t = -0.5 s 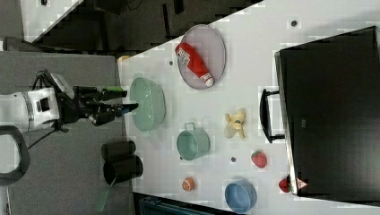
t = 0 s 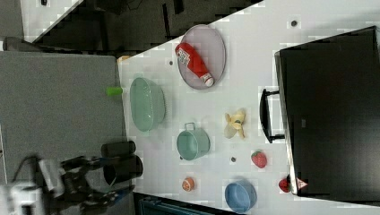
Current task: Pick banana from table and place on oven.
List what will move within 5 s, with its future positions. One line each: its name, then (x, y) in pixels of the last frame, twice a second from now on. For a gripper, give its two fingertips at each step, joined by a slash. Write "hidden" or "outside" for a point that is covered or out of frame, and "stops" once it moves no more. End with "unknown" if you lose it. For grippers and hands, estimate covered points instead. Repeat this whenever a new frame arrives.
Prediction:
yellow peeled plush banana: (235, 124) (235, 124) (235, 124) (235, 124) (234, 122) (234, 120) (233, 118) (204, 117) (173, 115) (145, 114) (215, 116)
black two-finger gripper: (119, 160)/(134, 188) (148, 146)/(163, 171) (177, 132)/(192, 154) (207, 119)/(221, 138) (214, 119)/(226, 134) (220, 119)/(231, 131) (226, 120)/(235, 128) (198, 119)/(209, 128) (166, 118)/(179, 127) (139, 117)/(154, 127) (206, 121)/(222, 131)

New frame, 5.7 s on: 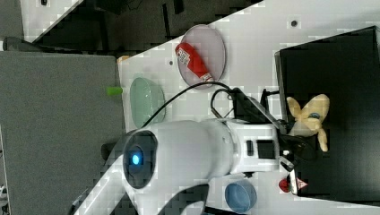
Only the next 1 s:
yellow peeled plush banana: (309, 120) (325, 124) (320, 128)
black two-finger gripper: (298, 126)/(315, 137) (298, 120)/(323, 143) (268, 101)/(297, 128)

